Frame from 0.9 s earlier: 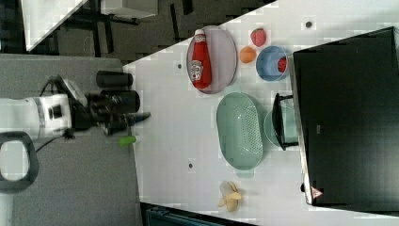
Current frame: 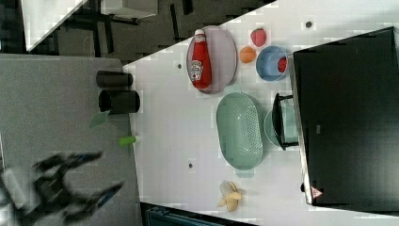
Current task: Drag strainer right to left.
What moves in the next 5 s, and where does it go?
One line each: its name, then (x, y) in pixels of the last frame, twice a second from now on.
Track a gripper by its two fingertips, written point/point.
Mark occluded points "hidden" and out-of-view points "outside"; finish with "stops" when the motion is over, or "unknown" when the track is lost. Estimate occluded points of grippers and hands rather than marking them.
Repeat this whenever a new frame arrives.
green oval strainer: (240, 131) (240, 131) (240, 131) (236, 134) (231, 139) (218, 139) (200, 143) (190, 142) (183, 140) (177, 143) (172, 145)
black two-finger gripper: (103, 154)/(123, 184) (202, 125)/(212, 149) (222, 120)/(228, 145) (227, 123)/(233, 148) (228, 128)/(235, 154) (214, 129)/(218, 152) (196, 130)/(201, 153) (186, 129)/(190, 152) (179, 129)/(181, 149) (172, 131)/(173, 151) (163, 129)/(166, 149)

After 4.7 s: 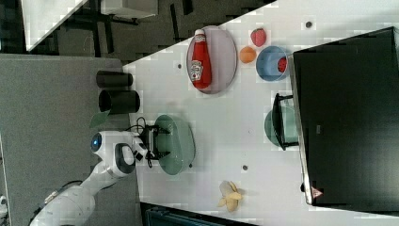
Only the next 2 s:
green oval strainer: (174, 144) (171, 145) (167, 146) stops
black two-finger gripper: (170, 132)/(170, 152) (159, 127)/(162, 146) (147, 122)/(154, 141) (138, 116)/(149, 136) (144, 109)/(164, 137)

